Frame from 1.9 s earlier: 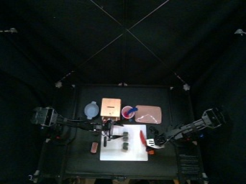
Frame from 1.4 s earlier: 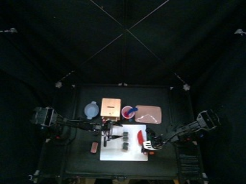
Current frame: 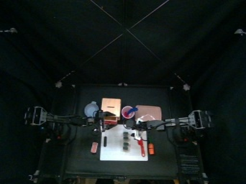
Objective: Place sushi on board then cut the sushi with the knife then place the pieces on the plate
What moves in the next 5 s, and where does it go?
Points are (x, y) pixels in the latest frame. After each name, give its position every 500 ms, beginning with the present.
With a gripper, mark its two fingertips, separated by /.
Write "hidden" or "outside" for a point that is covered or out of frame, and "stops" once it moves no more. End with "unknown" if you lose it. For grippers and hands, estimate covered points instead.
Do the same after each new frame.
sushi roll piece: (126, 134) (126, 134) (132, 133) (138, 132) (143, 129) (144, 118) (142, 115) stops
robot's left gripper: (115, 115)/(116, 124) (111, 115)/(112, 124) (109, 115)/(110, 124) (109, 116)/(110, 124) (109, 116)/(110, 124) (108, 116)/(109, 125) (108, 117)/(109, 126) (108, 117)/(109, 126) (108, 117)/(109, 126) (109, 115)/(110, 124) (109, 114)/(110, 122)
robot's right gripper: (131, 136)/(132, 128) (124, 135)/(125, 128) (124, 136)/(125, 129) (128, 135)/(129, 131) (140, 129)/(143, 126) (141, 116)/(145, 116) (139, 114)/(143, 114) (137, 113)/(143, 113) (138, 119)/(144, 118) (129, 136)/(132, 130) (125, 141)/(127, 132)

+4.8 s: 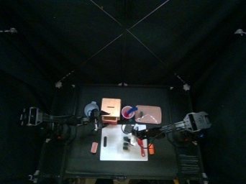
sushi roll piece: (126, 139) (126, 138) (127, 138) (135, 136) (145, 124) (148, 115) (147, 114) stops
robot's right gripper: (125, 140)/(127, 131) (125, 142)/(126, 133) (123, 141)/(125, 134) (129, 136)/(131, 132) (144, 125)/(147, 122) (145, 115)/(149, 114) (145, 112)/(149, 112) (142, 114)/(146, 114) (142, 112)/(148, 112) (142, 112)/(149, 112) (134, 130)/(138, 124)

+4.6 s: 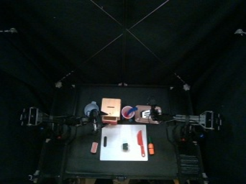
sushi roll piece: (125, 145) (125, 145) (125, 145) (125, 145) (125, 145) (125, 145) (127, 144) (135, 138) (149, 126) (152, 114) (151, 114)
robot's right gripper: (141, 113)/(148, 112) (132, 134)/(135, 127) (128, 146)/(128, 137) (124, 148)/(124, 139) (123, 148)/(123, 139) (124, 148)/(124, 141) (124, 146)/(124, 141) (133, 141)/(133, 136) (148, 125)/(152, 123) (149, 113)/(153, 113) (148, 114)/(153, 114)

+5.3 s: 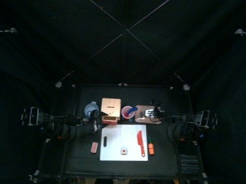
sushi roll piece: (124, 151) (124, 151) (124, 151) (124, 151) (124, 151) (124, 151) (124, 151) (131, 145) (146, 132) (155, 121) (156, 116)
robot's right gripper: (147, 113)/(151, 113) (147, 113)/(152, 113) (144, 113)/(150, 113) (130, 142)/(135, 135) (128, 153)/(128, 144) (123, 156)/(123, 146) (123, 156)/(123, 148) (126, 148)/(127, 141) (147, 134)/(151, 130) (154, 119)/(160, 117) (153, 115)/(159, 114)

